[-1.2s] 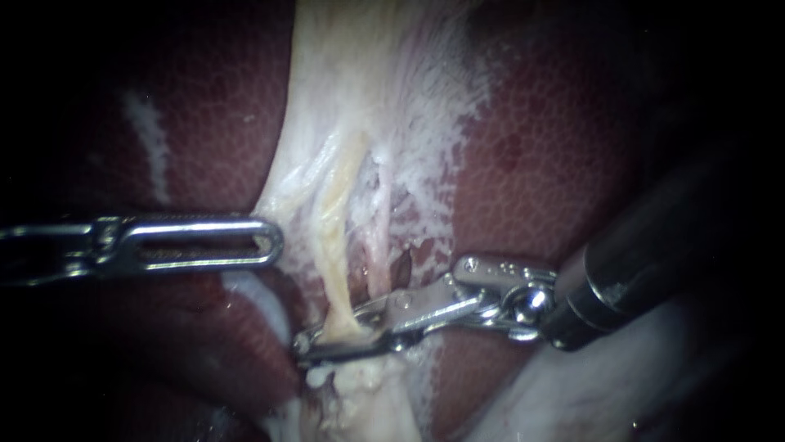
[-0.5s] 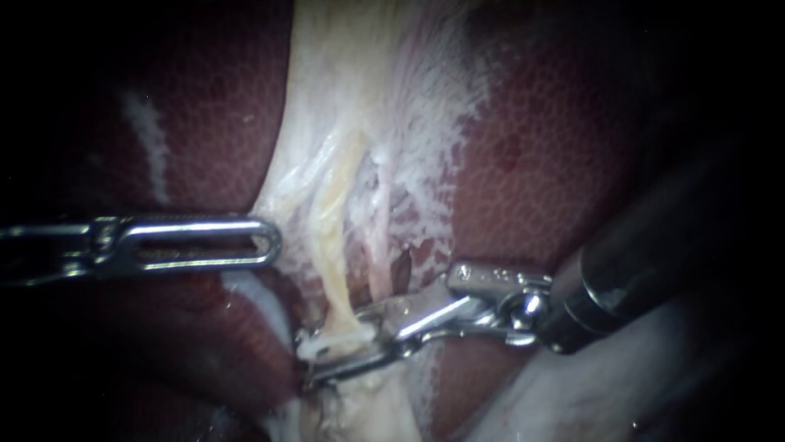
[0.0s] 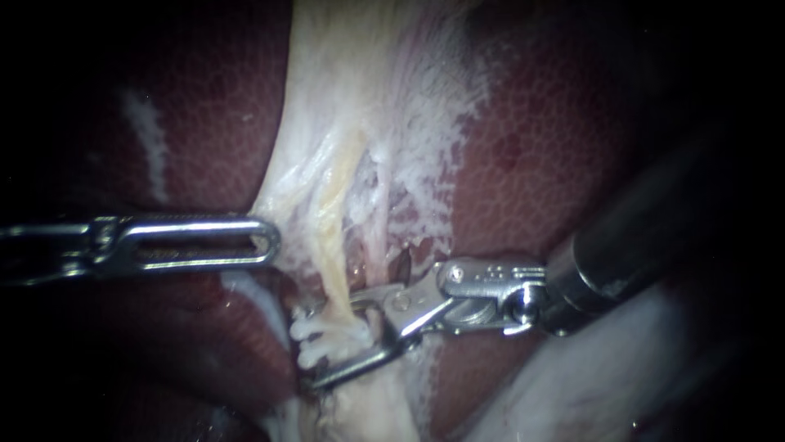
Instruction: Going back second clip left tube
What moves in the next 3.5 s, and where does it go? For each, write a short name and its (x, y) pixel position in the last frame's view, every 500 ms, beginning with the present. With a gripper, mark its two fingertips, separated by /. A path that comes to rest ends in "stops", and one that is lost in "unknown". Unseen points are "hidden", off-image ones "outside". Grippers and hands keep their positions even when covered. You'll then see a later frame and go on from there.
yellowish tissue tube: (329, 231) (329, 230) (329, 230) (330, 230) (331, 230) (338, 229) (354, 227) (370, 226)
white surgical clip: (329, 327) (332, 327) (334, 327) (336, 328) (337, 330) (341, 330) (349, 328) (357, 325)
white surgical clip: (330, 349) (332, 349) (333, 349) (334, 350) (335, 351) (338, 352) (344, 350) (351, 347)
left gripper: (280, 237)/(276, 248) (279, 238)/(275, 249) (279, 238)/(275, 249) (278, 238)/(275, 249) (278, 237)/(275, 248) (288, 236)/(285, 247) (314, 233)/(310, 244) (339, 231)/(335, 241)
right gripper: (298, 313)/(307, 386) (315, 297)/(322, 374) (333, 281)/(337, 362) (383, 257)/(389, 342) (442, 232)/(450, 320) (477, 218)/(487, 308) stops

